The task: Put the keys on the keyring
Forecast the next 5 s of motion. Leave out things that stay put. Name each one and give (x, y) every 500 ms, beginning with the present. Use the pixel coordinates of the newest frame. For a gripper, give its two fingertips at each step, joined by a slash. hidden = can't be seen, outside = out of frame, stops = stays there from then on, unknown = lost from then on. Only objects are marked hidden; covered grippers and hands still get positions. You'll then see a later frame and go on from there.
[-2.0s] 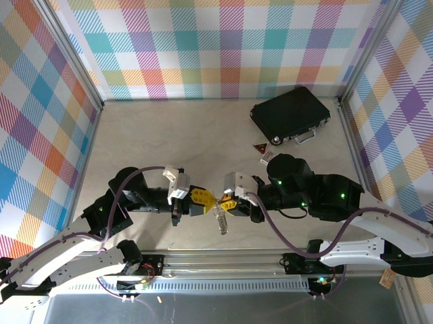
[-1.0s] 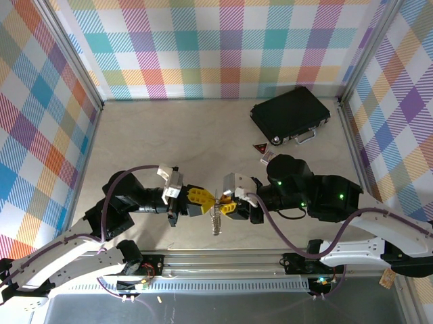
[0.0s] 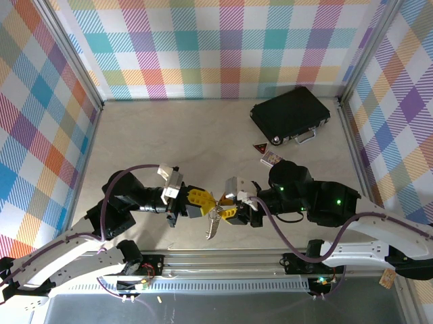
metal plate key organizer with rings: (213, 218) (212, 225) (214, 224) (215, 220) (215, 217) (215, 216) (217, 208) (218, 197) (217, 192) (219, 176) (219, 161)
robot's left gripper: (215, 203)/(215, 203) (214, 204)/(214, 204) (214, 205)/(214, 205) (213, 203)/(213, 203) (210, 203)/(210, 203) (212, 202)/(212, 203) (211, 199)/(212, 207) (203, 189)/(209, 206) (198, 185)/(210, 208) (196, 186)/(209, 208) (193, 184)/(208, 204)
robot's right gripper: (219, 214)/(219, 205) (218, 211)/(218, 209) (219, 208)/(219, 207) (222, 205)/(222, 205) (222, 204)/(223, 203) (221, 197)/(221, 197) (223, 190)/(223, 189) (224, 182)/(224, 181) (228, 171)/(228, 171) (228, 161)/(229, 161) (224, 154)/(224, 153)

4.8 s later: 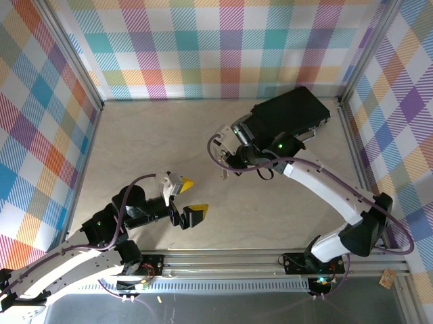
metal plate key organizer with rings: (223, 163) (213, 159) (206, 159) (200, 159) (199, 162) (201, 169) (203, 175) (206, 181) (208, 186) (211, 192) (214, 194)
robot's left gripper: (194, 184)/(208, 205) (192, 183)/(207, 204) (191, 183)/(207, 203) (191, 183)/(207, 203) (189, 183)/(206, 202) (186, 183)/(204, 201) (186, 183)/(205, 201) stops
robot's right gripper: (227, 158)/(227, 157) (218, 151)/(218, 151) (209, 146)/(209, 145) (206, 146)/(206, 146) (208, 153)/(208, 153) (214, 159)/(214, 159) (222, 176)/(222, 176) (226, 190)/(226, 190) (229, 200)/(229, 199) (230, 206)/(231, 206) (230, 211)/(230, 211)

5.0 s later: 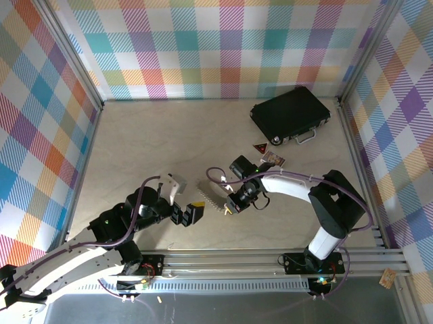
robot's left gripper: (185, 187)/(204, 203) (184, 187)/(203, 203) (182, 186)/(202, 202) (176, 185)/(197, 199) (158, 183)/(183, 189) (146, 175)/(174, 178) (143, 171)/(169, 174) (135, 172)/(161, 172) (132, 168)/(157, 166) (134, 162)/(158, 160) (131, 161)/(155, 158)
robot's right gripper: (230, 211)/(230, 211) (228, 211)/(229, 211) (229, 213)/(232, 211) (231, 205)/(243, 198) (247, 192)/(269, 182) (279, 180)/(304, 179) (293, 180)/(319, 183) (292, 181)/(318, 182) (292, 174)/(318, 175) (288, 171)/(312, 170) (286, 162)/(310, 161)

